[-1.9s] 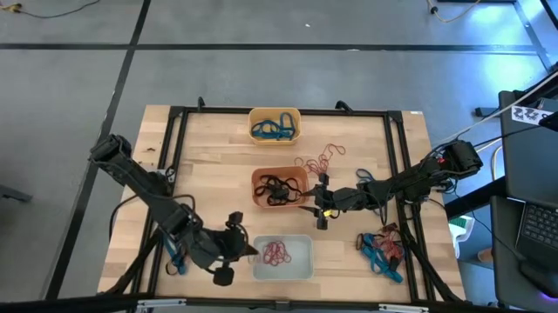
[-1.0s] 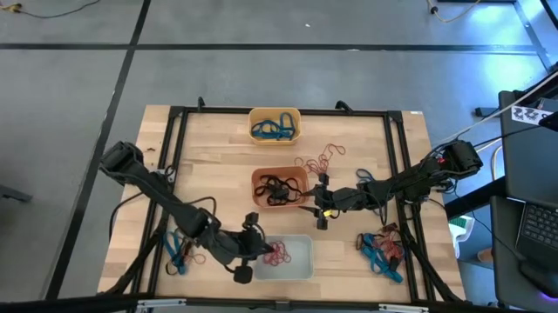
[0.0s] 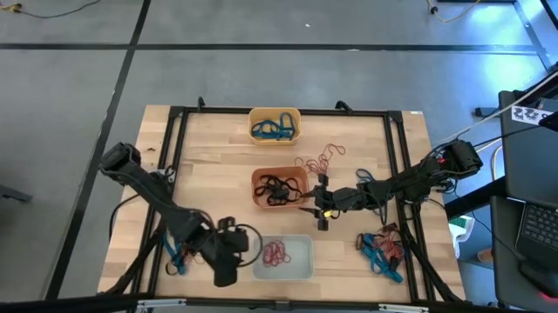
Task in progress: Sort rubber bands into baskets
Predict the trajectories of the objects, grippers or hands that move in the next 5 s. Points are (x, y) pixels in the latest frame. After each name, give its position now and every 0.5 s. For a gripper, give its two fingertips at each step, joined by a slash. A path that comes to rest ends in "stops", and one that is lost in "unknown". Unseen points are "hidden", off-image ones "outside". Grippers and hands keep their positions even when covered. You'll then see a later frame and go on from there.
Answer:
black rubber band: hidden hidden hidden hidden hidden hidden hidden hidden hidden (248, 215) (264, 203)
thin red rubber band: (193, 256) hidden hidden hidden hidden hidden hidden hidden hidden (211, 251) (211, 251)
robot's left gripper: (243, 250)/(243, 261) (206, 255)/(209, 265) (182, 261)/(187, 269) (181, 260)/(186, 267) (184, 264)/(186, 268) (189, 265)/(189, 265) (197, 271)/(197, 272) (208, 255)/(208, 255) (221, 237)/(221, 237) (247, 216)/(247, 216) (261, 195)/(262, 196)

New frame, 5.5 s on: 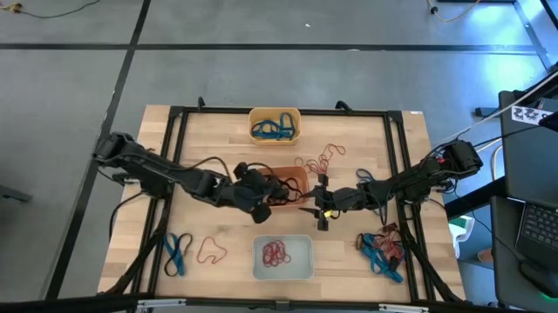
robot's left gripper: (271, 187)/(271, 188) (272, 185)/(274, 189) (263, 195)/(265, 202) (248, 226)/(249, 234) (262, 220)/(263, 228) (271, 210)/(273, 217) (271, 194)/(272, 201) (274, 201)/(275, 208) (270, 211)/(271, 218) (271, 200)/(273, 207) (271, 206)/(273, 213)

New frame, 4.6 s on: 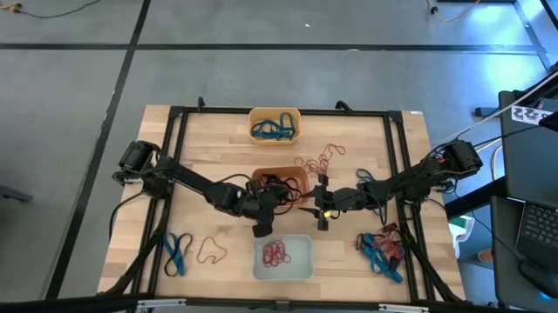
robot's left gripper: (271, 204)/(273, 210) (271, 206)/(272, 213) (249, 233)/(249, 241) (231, 254)/(230, 262) (219, 258)/(220, 265) (216, 257)/(217, 265) (212, 252)/(213, 256) (217, 256)/(217, 256) (225, 253)/(225, 253) (214, 254)/(215, 260) (212, 250)/(214, 256)

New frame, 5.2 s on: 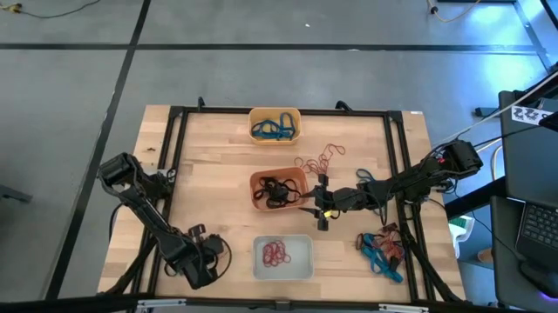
robot's left gripper: (214, 254)/(214, 255) (227, 253)/(227, 254) (253, 250)/(253, 251) (269, 246)/(269, 247) (276, 252)/(276, 253) (278, 243)/(278, 251) (255, 243)/(256, 254) (208, 237)/(213, 246) (185, 236)/(193, 242) (187, 236)/(193, 241) (192, 241)/(193, 241)

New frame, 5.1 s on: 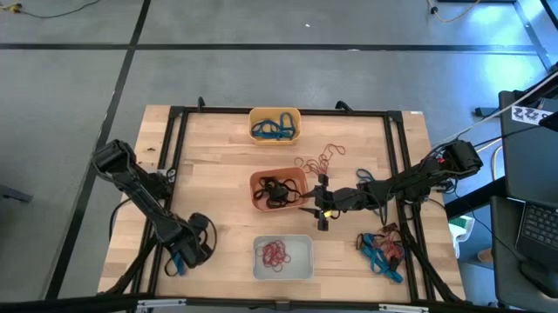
black rubber band: (179, 255) hidden (247, 210) (273, 196) (282, 190) stops
robot's left gripper: (193, 241)/(193, 241) (213, 233)/(213, 233) (251, 211)/(252, 211) (275, 190)/(275, 190) (281, 177)/(281, 179) (270, 188)/(272, 197) (234, 218)/(237, 227) (203, 237)/(209, 244) (180, 241)/(188, 246) (177, 241)/(185, 246) (184, 245)/(185, 246)

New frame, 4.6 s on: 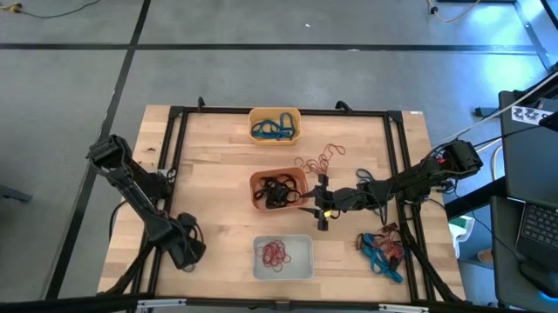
blue rubber band: (180, 251) (180, 251) hidden (244, 211) hidden hidden (276, 123) stops
robot's left gripper: (179, 242)/(186, 247) (185, 246)/(185, 246) (219, 236)/(219, 237) (251, 199)/(251, 200) (266, 159)/(266, 160) (276, 124)/(277, 124) (278, 115)/(279, 116) (275, 125)/(279, 132) (261, 151)/(264, 159) (254, 153)/(255, 161) (254, 154)/(255, 163)
robot's right gripper: (299, 208)/(300, 197) (299, 208)/(300, 197) (299, 207)/(300, 197) (299, 207)/(299, 197) (299, 207)/(300, 197) (299, 202)/(300, 192) (300, 199)/(301, 189) (300, 199)/(302, 189) (309, 180)/(313, 170) (332, 154)/(338, 146) (338, 150)/(345, 143)

